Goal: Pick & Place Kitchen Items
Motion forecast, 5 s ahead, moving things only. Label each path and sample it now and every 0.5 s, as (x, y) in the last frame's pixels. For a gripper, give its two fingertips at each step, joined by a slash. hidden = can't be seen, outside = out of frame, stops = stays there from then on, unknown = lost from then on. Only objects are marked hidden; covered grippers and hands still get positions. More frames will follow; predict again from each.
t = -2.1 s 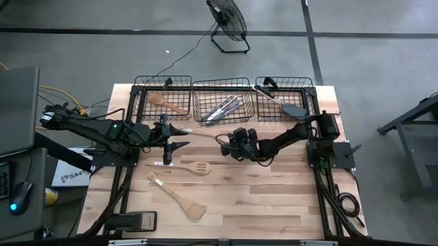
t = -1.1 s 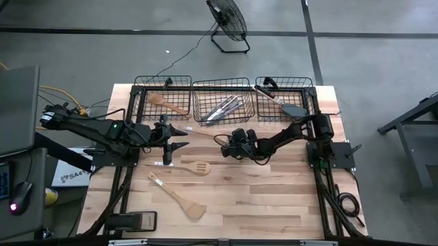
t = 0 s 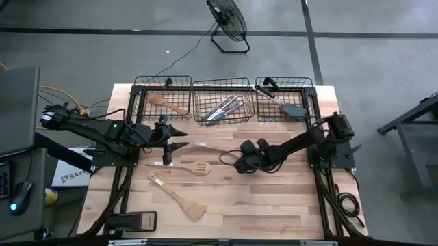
wooden fork: (224, 151) (237, 150) (241, 158) stops
robot's right gripper: (243, 153)/(243, 153) (255, 161)/(255, 161) (258, 165)/(258, 165) (249, 164)/(250, 161) (242, 158)/(246, 150) (242, 162)/(247, 155) (242, 162)/(247, 155) (243, 162)/(247, 155) (245, 161)/(247, 158) (247, 162)/(248, 159) (248, 164)/(249, 161)

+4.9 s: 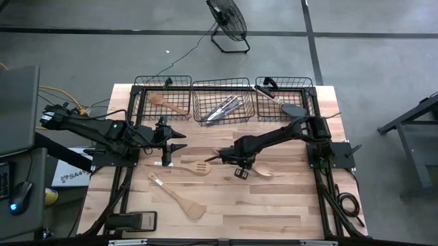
wooden fork: (244, 162) (239, 152) (234, 143) (230, 135) (233, 135) (234, 136) (227, 135) (221, 136) (217, 138) (216, 139) (200, 125)
robot's left gripper: (186, 136)/(187, 144) (186, 136)/(187, 144) (187, 132)/(188, 140) (194, 128)/(195, 137) (210, 127)/(210, 139) (223, 123)/(221, 137) (225, 123)/(223, 136) (225, 125)/(223, 138) (224, 131)/(223, 135) (224, 133)/(223, 137) (210, 118)/(210, 122)
robot's right gripper: (248, 164)/(249, 161) (252, 162)/(253, 159) (249, 145)/(251, 142) (234, 140)/(236, 137) (236, 140)/(238, 137) (236, 141)/(237, 138) (228, 141)/(228, 138) (219, 142)/(219, 139) (219, 143)/(220, 140) (220, 149)/(221, 140) (228, 150)/(231, 140)

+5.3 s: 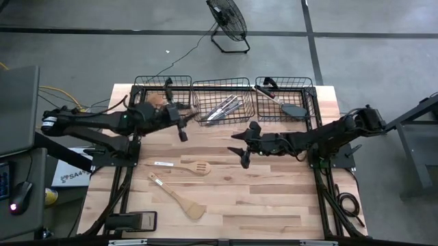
wooden fork: (188, 115) (175, 103) (168, 101) (167, 104) stops
robot's left gripper: (200, 106)/(201, 111) (189, 93)/(192, 96) (184, 91)/(186, 95) (184, 93)/(185, 97) (182, 93)/(182, 97) (178, 96)/(178, 100) (177, 94)/(178, 100) (181, 85)/(183, 91) (181, 88)/(181, 89) (182, 94)/(182, 94) (181, 102)/(181, 102)

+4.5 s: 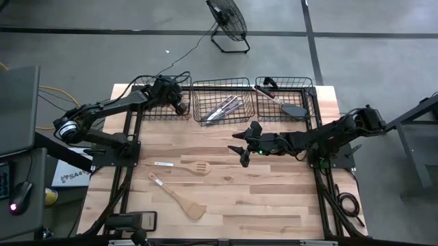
robot's left gripper: (182, 94)/(182, 94) (181, 102)/(181, 102) (181, 107)/(181, 107) (181, 116)/(181, 116) (183, 110)/(183, 110) (180, 101)/(180, 101) (181, 91)/(181, 91) (183, 93)/(183, 93) (182, 99)/(182, 99) (179, 106)/(179, 106) (178, 105)/(178, 105)

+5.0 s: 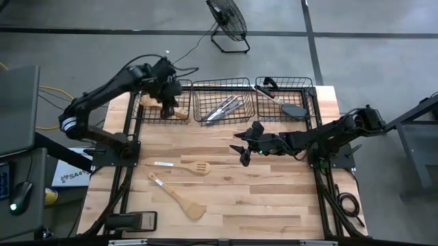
slotted wooden spoon: (179, 166) (179, 166) (179, 166) (179, 166) (179, 166) (179, 166) (179, 166) (179, 162) (181, 161) (186, 158) (182, 129)
robot's left gripper: (178, 105)/(178, 105) (174, 125)/(174, 125) (169, 146)/(169, 146) (166, 160)/(166, 160) (163, 159)/(163, 167) (161, 158)/(161, 168) (158, 159)/(159, 167) (159, 162)/(159, 165) (163, 163)/(163, 166) (167, 162)/(167, 165) (161, 135)/(163, 138)

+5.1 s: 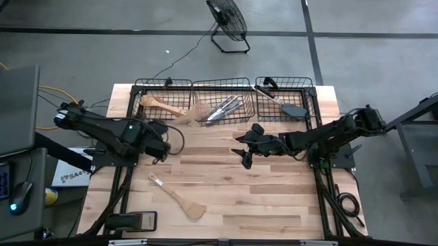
slotted wooden spoon: (181, 122) (175, 98) (169, 91) (166, 96) (165, 99) stops
robot's left gripper: (158, 129)/(160, 132) (154, 110)/(157, 112) (148, 102)/(151, 105) (146, 98)/(148, 101) (140, 106)/(141, 108) (144, 104)/(146, 107) (146, 105)/(147, 107) (145, 102)/(148, 109) (147, 97)/(151, 104) (147, 95)/(151, 103) (157, 106)/(160, 115)

